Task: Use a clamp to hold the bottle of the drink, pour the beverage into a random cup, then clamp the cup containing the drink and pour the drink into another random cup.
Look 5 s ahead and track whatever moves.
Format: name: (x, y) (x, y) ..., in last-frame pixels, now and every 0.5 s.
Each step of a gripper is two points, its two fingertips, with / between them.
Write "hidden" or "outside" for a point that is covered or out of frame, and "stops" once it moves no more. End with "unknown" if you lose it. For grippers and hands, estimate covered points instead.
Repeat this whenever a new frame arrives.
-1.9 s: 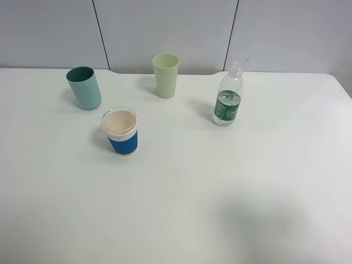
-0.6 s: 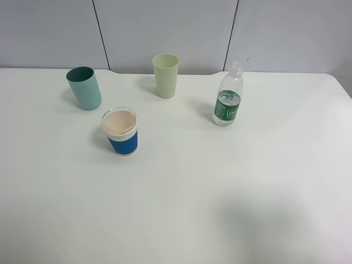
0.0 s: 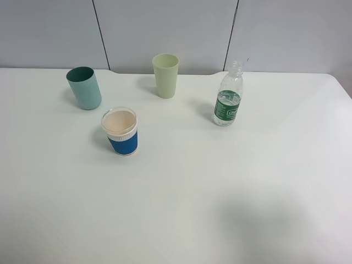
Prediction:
right gripper: outside outside outside outside outside (340, 104)/(343, 96) (301, 108)/(302, 100) (267, 110)/(268, 103) (244, 114)/(244, 107) (231, 120)/(232, 115) (219, 119)/(226, 115)

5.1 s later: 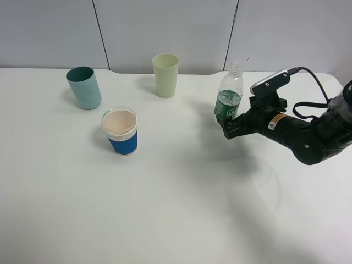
clear bottle with green label: (228, 96) (228, 96) (228, 96) (227, 96) (228, 92) (223, 66) (187, 37) (147, 38) (136, 69) (132, 69) (127, 67)
right gripper: (217, 118)/(225, 114) (211, 121)/(237, 112) (205, 113)/(235, 104) (210, 111)/(235, 104) (215, 107)/(235, 101) (209, 84)/(230, 77) (177, 59)/(195, 50) (151, 62)/(163, 46) (145, 85)/(150, 65) (144, 84)/(146, 62) (141, 79)/(139, 56)

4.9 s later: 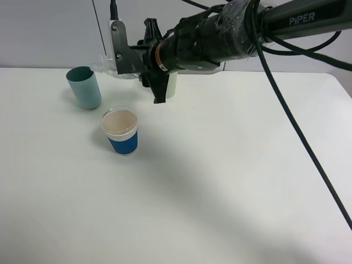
clear bottle with green label: (127, 67) (130, 69) (131, 70) (131, 70) (130, 68) (130, 66) (128, 62) (131, 67) (135, 71) (138, 70) (141, 69)
right gripper: (140, 79)/(139, 57) (145, 76)/(136, 55) (146, 74)/(134, 55) (146, 73)/(134, 55) (146, 72)/(134, 54) (145, 70)/(134, 52) (143, 67)/(134, 48) (147, 69)/(135, 52) (151, 70)/(136, 54) (154, 68)/(138, 54) (155, 66)/(139, 54)

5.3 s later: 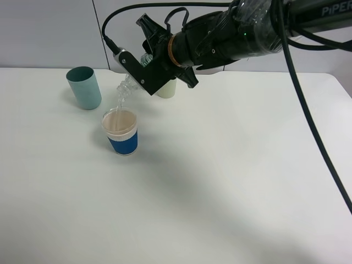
clear bottle with green label: (141, 69) (142, 68) (142, 68) (141, 69) (141, 68) (138, 66) (131, 66) (138, 62) (159, 47) (180, 32) (203, 39)
right gripper: (156, 66)/(139, 54) (156, 66)/(139, 54) (155, 65)/(137, 55) (153, 65)/(135, 57) (153, 65)/(134, 56) (150, 62)/(130, 54) (143, 61)/(124, 54) (145, 60)/(132, 55) (155, 54)/(157, 51) (166, 48)/(182, 47) (183, 58)/(208, 58)

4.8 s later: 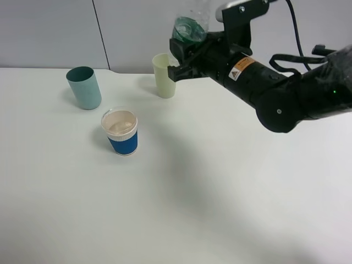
clear bottle with green label: (192, 23) (215, 61) (220, 88) (220, 97) (220, 102) (221, 105) stops
right gripper: (172, 45)/(197, 44) (197, 78)/(221, 77) (206, 103)/(230, 102) (207, 112)/(230, 110) (203, 113)/(234, 111) (202, 98)/(237, 97) (219, 62)/(252, 61) (240, 39)/(272, 37) outside outside outside

